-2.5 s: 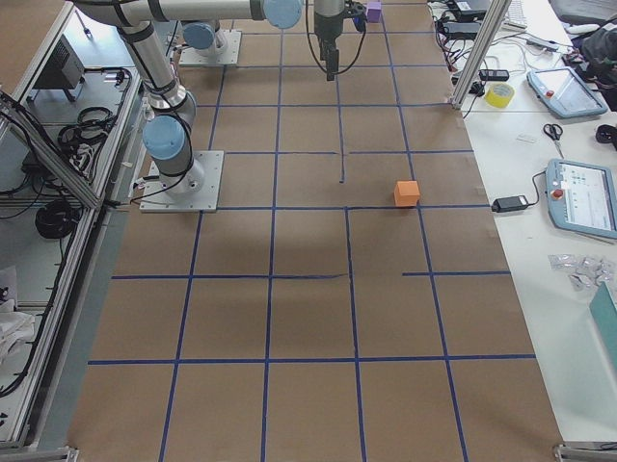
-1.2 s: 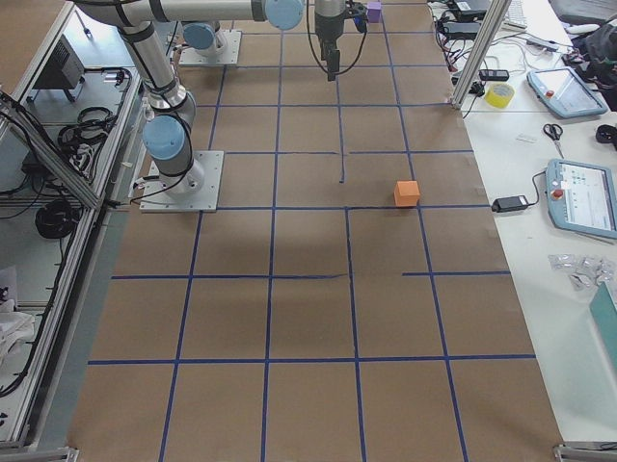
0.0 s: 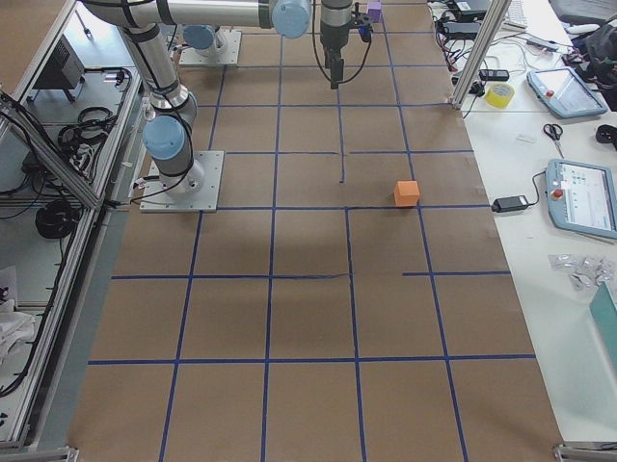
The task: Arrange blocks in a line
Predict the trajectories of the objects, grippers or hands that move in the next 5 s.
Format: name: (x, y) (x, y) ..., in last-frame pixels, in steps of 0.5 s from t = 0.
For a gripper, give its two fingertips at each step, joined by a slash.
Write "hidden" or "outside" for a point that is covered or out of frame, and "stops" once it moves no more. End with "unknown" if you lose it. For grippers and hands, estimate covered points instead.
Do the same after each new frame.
orange block: (407, 193) (407, 193) (407, 193) (407, 193) (407, 193) (407, 193) (407, 193) (407, 191) (406, 163) (400, 137) (388, 114)
robot's right gripper: (329, 70)/(334, 89) (348, 90)/(353, 110) (369, 125)/(376, 146) (386, 150)/(394, 170) (394, 168)/(401, 189) (399, 176)/(407, 197) (402, 181)/(409, 202) (403, 185)/(409, 202) (410, 172)/(414, 184) (399, 124)/(402, 135) (384, 95)/(385, 104)

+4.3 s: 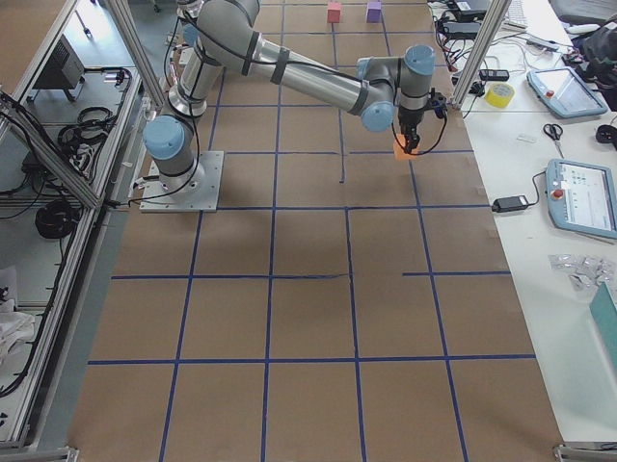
orange block: (406, 147) (393, 124) (381, 101) (374, 90) (371, 91) stops
robot's right gripper: (405, 143)/(408, 155) (391, 105)/(393, 115) (379, 88)/(379, 97) (370, 84)/(371, 93) (367, 86)/(368, 95) (369, 77)/(371, 92) (378, 69)/(378, 85) (382, 70)/(384, 89) (373, 74)/(380, 94) (368, 86)/(375, 105) (368, 88)/(375, 108)

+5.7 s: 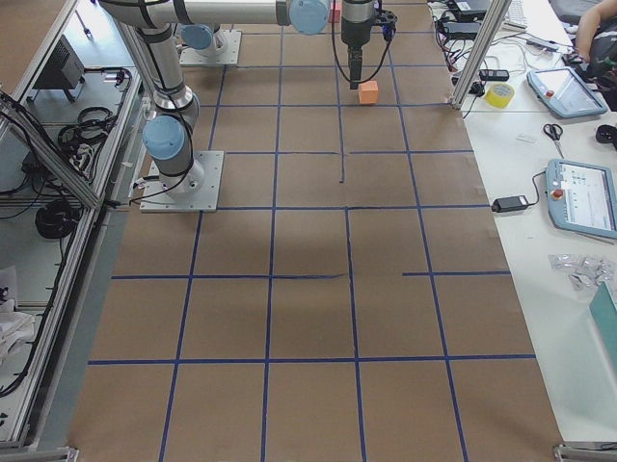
robot's left gripper: outside (365, 18)/(370, 26) (366, 55)/(369, 68) (370, 73)/(372, 87) (372, 79)/(373, 93) (372, 78)/(374, 92) (368, 84)/(370, 97) (378, 58)/(381, 65) (376, 7)/(378, 12) outside outside
robot's right gripper: (352, 70)/(352, 89) (339, 70)/(340, 89) (331, 72)/(335, 91) (331, 72)/(336, 91) (330, 68)/(334, 87) (326, 61)/(329, 81) (323, 61)/(326, 82) stops

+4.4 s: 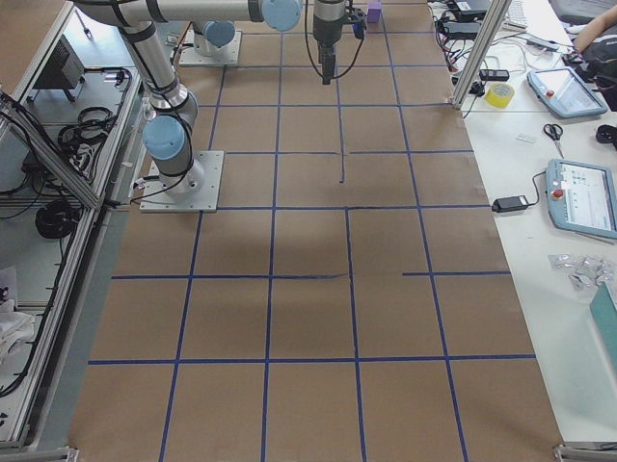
robot's left gripper: outside outside (351, 2)/(351, 7) (351, 7)/(352, 12) (351, 12)/(352, 17) stops

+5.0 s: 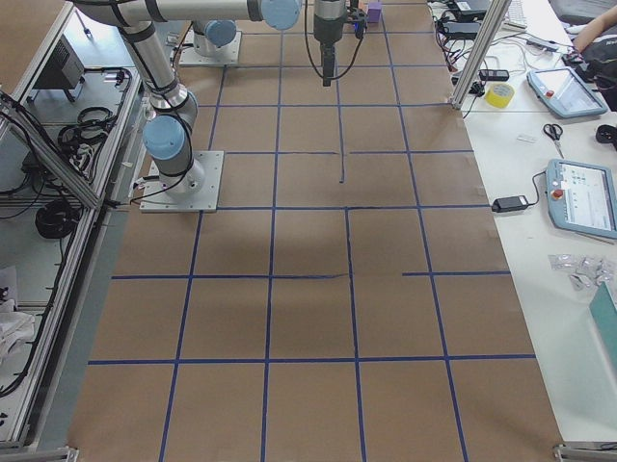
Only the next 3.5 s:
robot's left gripper: (356, 12)/(356, 18) (356, 13)/(356, 18) (356, 6)/(357, 15) outside outside outside stops

